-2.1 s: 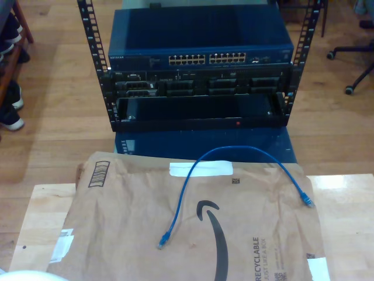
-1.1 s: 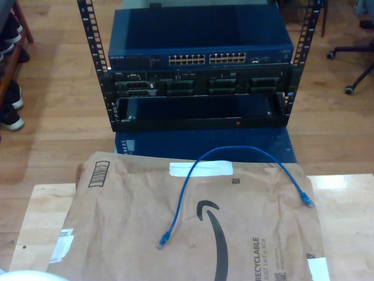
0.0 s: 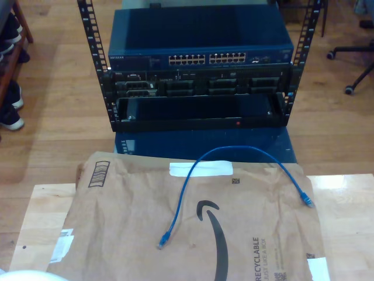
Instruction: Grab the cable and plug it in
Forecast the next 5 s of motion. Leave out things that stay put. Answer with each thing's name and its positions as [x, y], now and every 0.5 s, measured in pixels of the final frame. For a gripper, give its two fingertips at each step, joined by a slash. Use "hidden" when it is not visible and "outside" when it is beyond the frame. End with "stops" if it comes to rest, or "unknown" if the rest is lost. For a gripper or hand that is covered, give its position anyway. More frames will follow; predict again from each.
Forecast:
blue ethernet cable: [228, 179] [228, 179] [228, 179] [228, 179] [228, 179] [228, 179] [228, 179] [228, 179] [228, 179] [228, 179] [248, 185]
robot's left gripper: outside outside outside outside outside outside/[37, 260] outside/[71, 246] [57, 277]/[72, 242] [68, 277]/[83, 243] stops
robot's right gripper: outside outside outside outside outside outside [226, 202]/[252, 234] [173, 212]/[203, 235] [167, 217]/[195, 238] [169, 220]/[191, 236] [176, 222]/[179, 224]

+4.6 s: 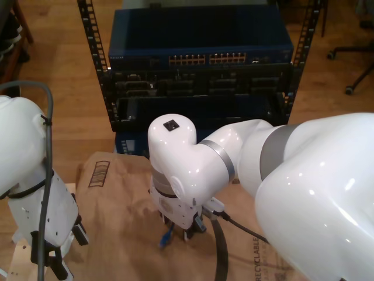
blue ethernet cable: [228, 179] [253, 186] [279, 192] [282, 191] [268, 184] stops
robot's left gripper: [68, 276]/[82, 243] [68, 274]/[82, 240] [111, 209]/[119, 178] [148, 163]/[151, 133] [161, 152]/[165, 121] [166, 152]/[170, 133] [168, 145]/[171, 130] [167, 146]/[169, 132] [164, 141]/[166, 129] [165, 141]/[166, 130] [165, 138]/[166, 132]
robot's right gripper: [170, 218]/[190, 234] [176, 220]/[178, 222] [201, 194]/[202, 197] [205, 169]/[206, 172] [196, 150]/[196, 153] [196, 150]/[195, 153] [196, 151]/[196, 154] [196, 149]/[196, 152] [196, 150]/[196, 153] [193, 153]/[193, 155] [193, 153]/[193, 155]

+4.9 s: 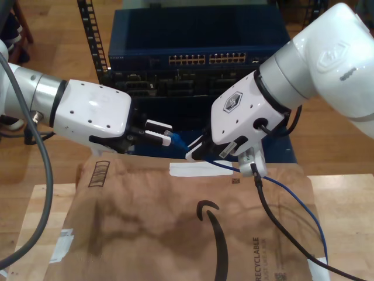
blue ethernet cable: [266, 187] [265, 185] [263, 185] [261, 191] [260, 187] [258, 183] [254, 183] stops
robot's left gripper: [165, 139]/[166, 131] [164, 139]/[164, 135] [160, 134]/[160, 131] [154, 137]/[155, 136] [152, 131]/[154, 131] [144, 117]/[148, 117] [140, 120]/[144, 120] [129, 119]/[133, 119] [130, 118]/[134, 118] [133, 118]/[137, 118] [134, 118]/[138, 118]
robot's right gripper: [193, 153]/[193, 156] [196, 141]/[195, 165] [205, 106]/[205, 145] [220, 78]/[219, 127] [193, 94]/[195, 145] [167, 92]/[170, 145] [156, 84]/[160, 137] [156, 91]/[160, 139] [154, 94]/[156, 135] [151, 102]/[154, 135] [153, 103]/[155, 128]

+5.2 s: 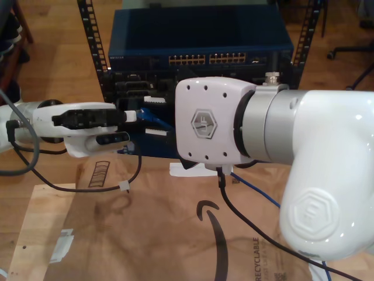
blue ethernet cable: [252, 185] [254, 183] [257, 179] [284, 175] [310, 171] [326, 175] [337, 177] [341, 177] [337, 180] [333, 185] [329, 191]
robot's left gripper: [134, 118]/[138, 118] [134, 118]/[138, 118] [134, 117]/[138, 117] [99, 104]/[126, 102] [17, 170]/[39, 160] outside outside outside outside outside outside
robot's right gripper: [153, 104]/[155, 128] [154, 105]/[155, 124] [152, 111]/[153, 119] [163, 105]/[163, 111] [251, 80]/[250, 85] [277, 98]/[275, 103] [295, 103]/[295, 107] [290, 97]/[290, 101] [286, 103]/[286, 108] [278, 110]/[278, 115] [271, 118]/[271, 122]

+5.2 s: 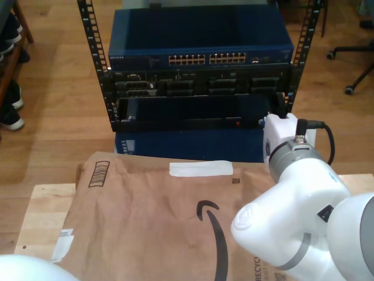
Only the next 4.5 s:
blue ethernet cable: [327, 193] [327, 201] [327, 207] [324, 204] [322, 198] [322, 195] [323, 188] [321, 184] [322, 185] [318, 181]
robot's right gripper: [269, 124]/[269, 129] [276, 140]/[275, 144] [266, 148]/[266, 153] [264, 141]/[264, 146] [270, 127]/[270, 132] [264, 125]/[264, 129] [260, 121]/[261, 126] [255, 117]/[256, 122] [259, 118]/[260, 122] [260, 107]/[261, 111]

